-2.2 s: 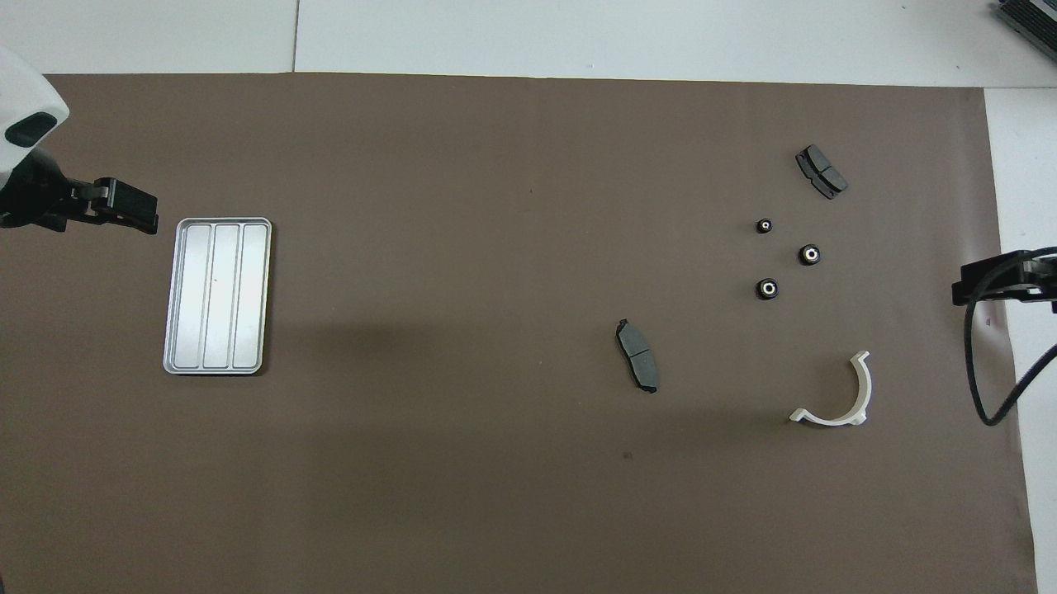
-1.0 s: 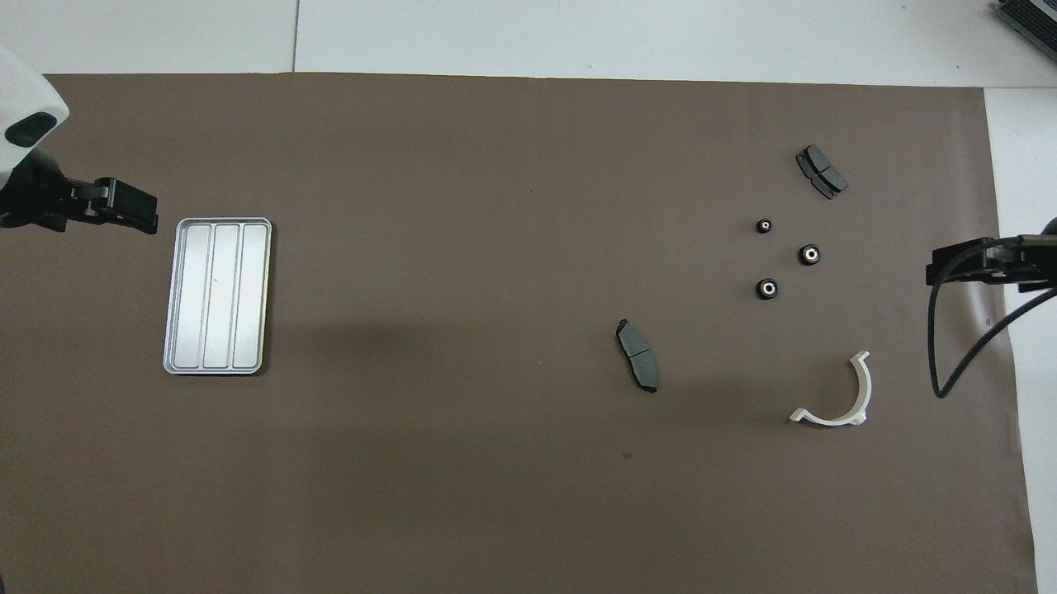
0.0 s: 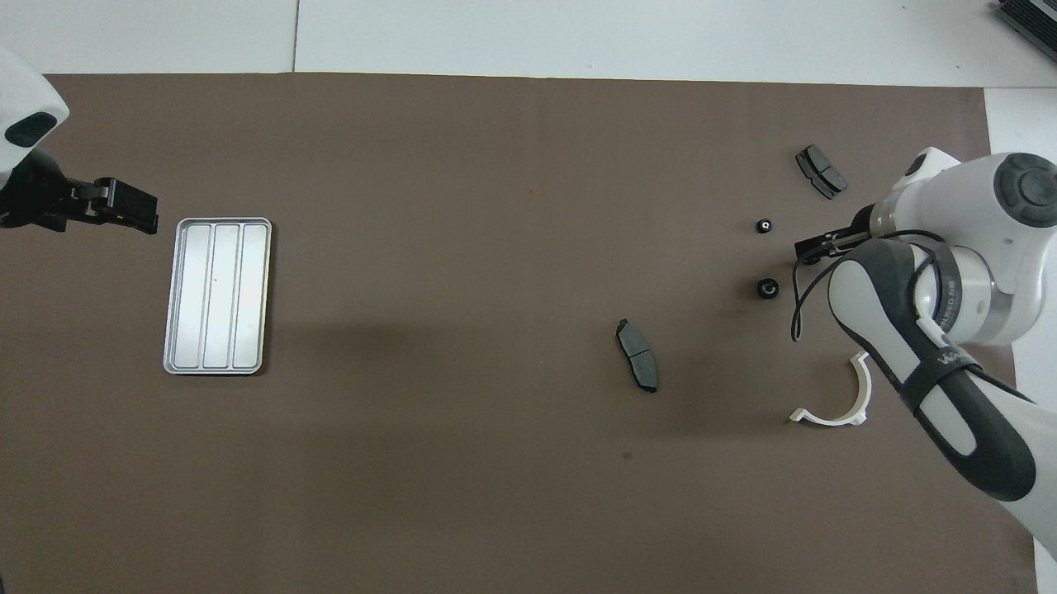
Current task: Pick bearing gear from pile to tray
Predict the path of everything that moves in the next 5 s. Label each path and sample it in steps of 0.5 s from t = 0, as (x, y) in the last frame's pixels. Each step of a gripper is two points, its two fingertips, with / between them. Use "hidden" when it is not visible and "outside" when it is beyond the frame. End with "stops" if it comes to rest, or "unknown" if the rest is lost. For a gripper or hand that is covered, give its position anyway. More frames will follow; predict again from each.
black bearing gear: (809, 254) (809, 254) (809, 254) (809, 254) (809, 254) (801, 247) (789, 238) hidden hidden hidden (510, 320)
robot's right gripper: (863, 236)/(806, 249) (851, 247)/(797, 261) (839, 249)/(787, 261) (832, 247)/(793, 256) (820, 245)/(801, 250) (819, 244)/(799, 248) (761, 228)/(739, 230) (619, 255)/(597, 253) (531, 296)/(510, 292) (525, 312)/(500, 308) (566, 300)/(508, 290)

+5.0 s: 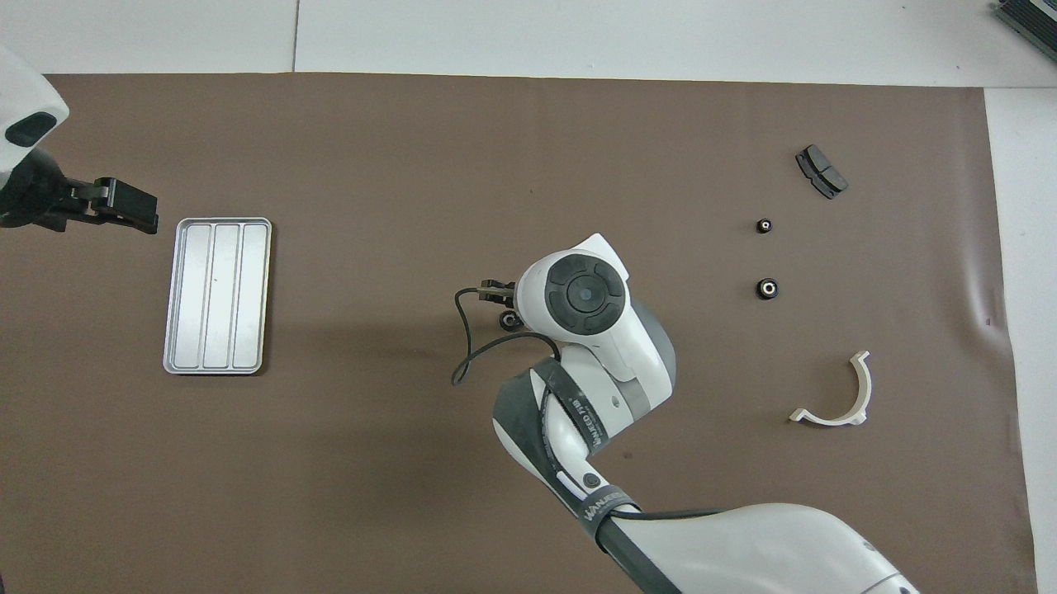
robot's left gripper: (142, 221)/(54, 219) (142, 221)/(54, 219) (142, 221)/(54, 219) (142, 221)/(54, 219) (146, 221)/(58, 219) (170, 229)/(79, 222) (345, 265)/(266, 265) (486, 298)/(417, 306) (543, 283)/(482, 294) (539, 282)/(482, 293) (539, 303)/(483, 312)
robot's right gripper: (563, 302)/(506, 292) (728, 245)/(663, 239) (813, 247)/(753, 256) (810, 274)/(755, 286) (800, 284)/(751, 297) (792, 288)/(755, 298) (788, 288)/(755, 297) (788, 288)/(755, 297) (779, 290)/(760, 295) (784, 287)/(765, 292) (796, 281)/(775, 286)

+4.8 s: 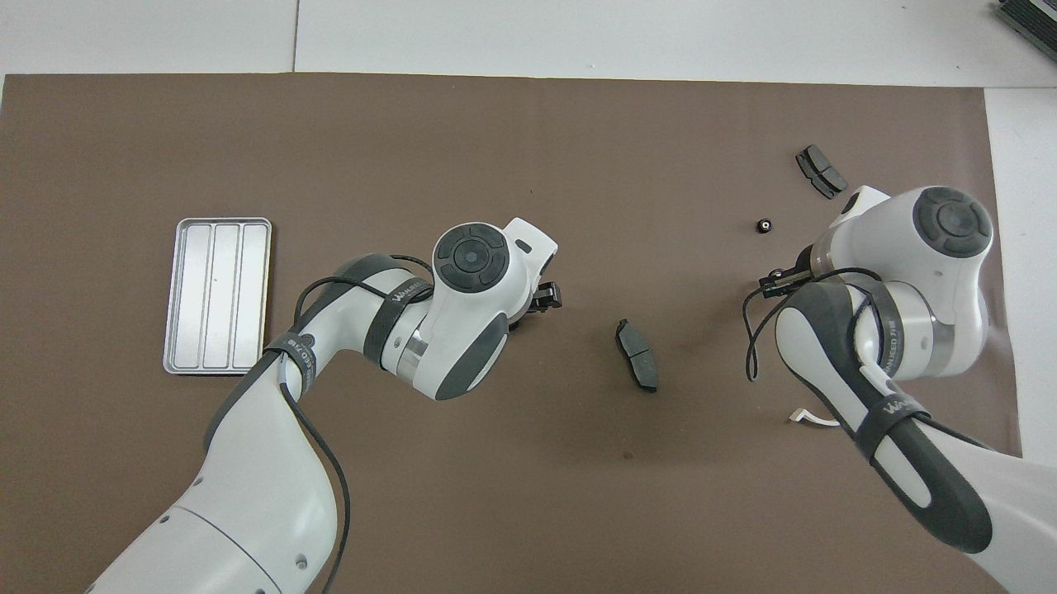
black bearing gear: (510, 320) hidden hidden hidden hidden (327, 256) (235, 276) (240, 293) hidden hidden hidden
black bearing gear: (776, 279) (779, 274) (775, 265) (757, 250) (685, 244) (616, 241) hidden (509, 307) stops
robot's left gripper: (537, 299)/(482, 309) (538, 308)/(489, 315) (524, 312)/(503, 315) (524, 310)/(503, 314) (453, 257)/(430, 260) (280, 246)/(258, 243) (237, 276)/(217, 273) (247, 285)/(203, 280) (317, 266)/(261, 269) (435, 277)/(382, 286) (518, 279)/(467, 293)
robot's right gripper: (793, 282)/(773, 287) (792, 281)/(772, 285) (789, 271)/(768, 273) (776, 253)/(754, 252) (697, 249)/(674, 244) (560, 268)/(539, 260) (509, 312)/(489, 306) (534, 311)/(492, 298) (668, 257)/(606, 243) (796, 220)/(735, 231) (800, 217)/(746, 235)

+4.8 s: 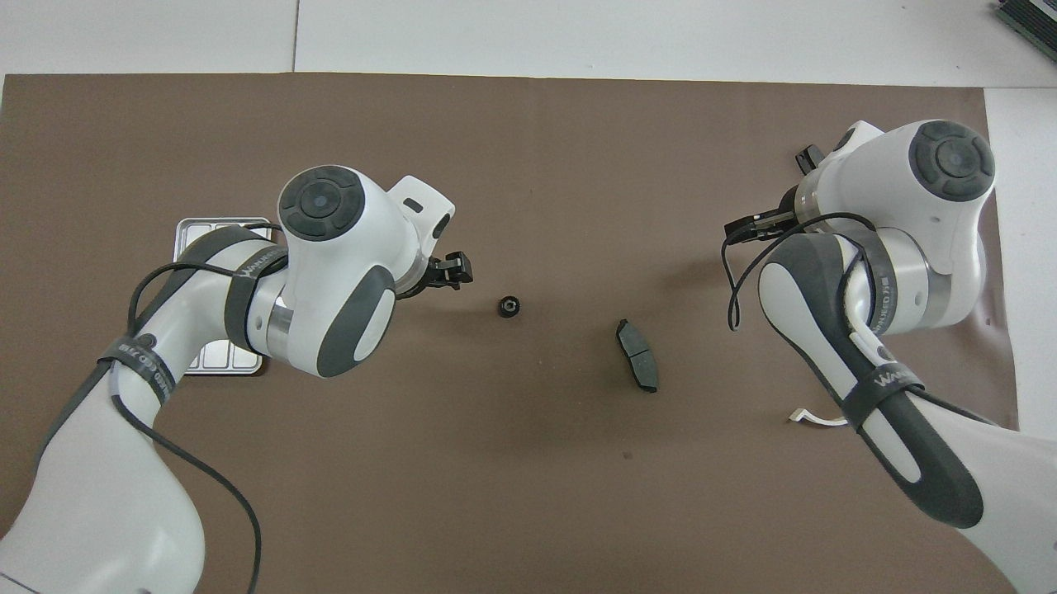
black bearing gear: (509, 307) (509, 307) hidden hidden hidden hidden hidden (337, 252) (212, 290) (178, 304) (187, 306)
robot's left gripper: (501, 277)/(449, 290) (527, 290)/(480, 301) (525, 286)/(483, 297) (524, 288)/(489, 297) (522, 294)/(499, 300) (519, 293)/(499, 298) (440, 251)/(417, 255) (272, 257)/(249, 255) (180, 291)/(160, 286) (181, 300)/(161, 294) (198, 301)/(162, 289)
robot's right gripper: (800, 221)/(744, 238) (794, 214)/(742, 231) (792, 216)/(741, 234) (781, 220)/(745, 233) (779, 221)/(750, 232) (775, 222)/(753, 230) (772, 223)/(756, 228) (770, 224)/(757, 228) (749, 226)/(734, 229) (626, 256)/(610, 255) (516, 304)/(502, 302)

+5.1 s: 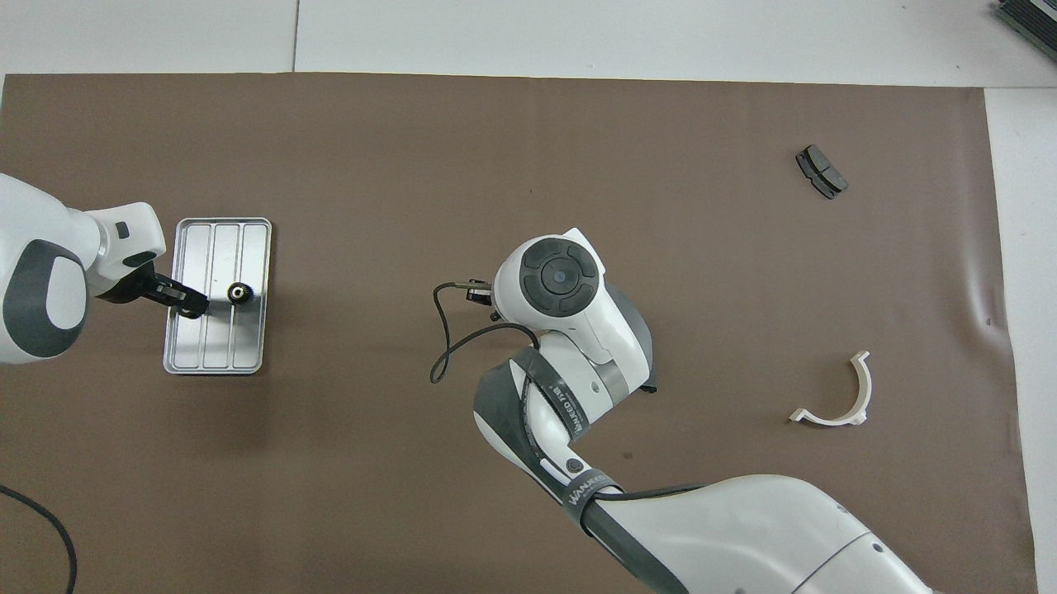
robot's left gripper: (200, 301)/(161, 288) (273, 278)/(237, 271) (388, 279)/(354, 280) (483, 286)/(454, 293) (503, 278)/(479, 285) (509, 290)/(485, 297) (513, 302)/(489, 308) (516, 308)/(492, 314) stops
robot's right gripper: (512, 311)/(497, 308) (538, 307)/(489, 299) (680, 232)/(616, 219) (817, 213)/(746, 203) (915, 235)/(832, 229) (1033, 256)/(940, 254) outside/(971, 278) outside/(971, 281) outside/(964, 286) (1049, 295)/(956, 295) (1044, 294)/(951, 295)

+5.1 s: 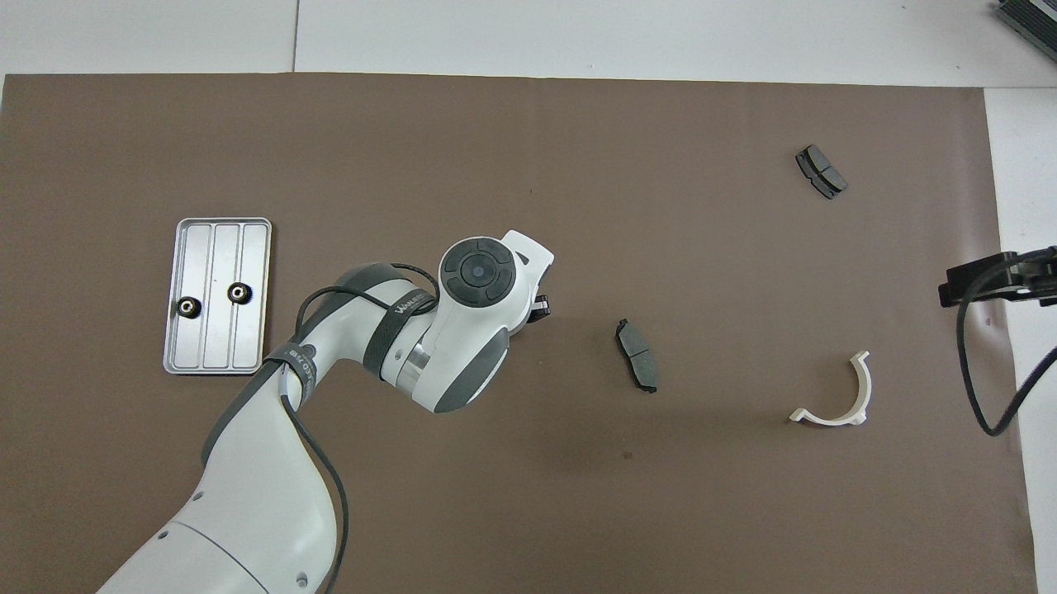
robot's left gripper: (512, 314)/(494, 318) (513, 309)/(490, 315) (509, 310)/(495, 314) (505, 301)/(491, 305) (403, 259)/(387, 261) (262, 250)/(246, 247) (217, 250)/(202, 246) (213, 258)/(182, 250) (191, 246)/(123, 233) (136, 258)/(47, 243) (120, 289)/(22, 270)

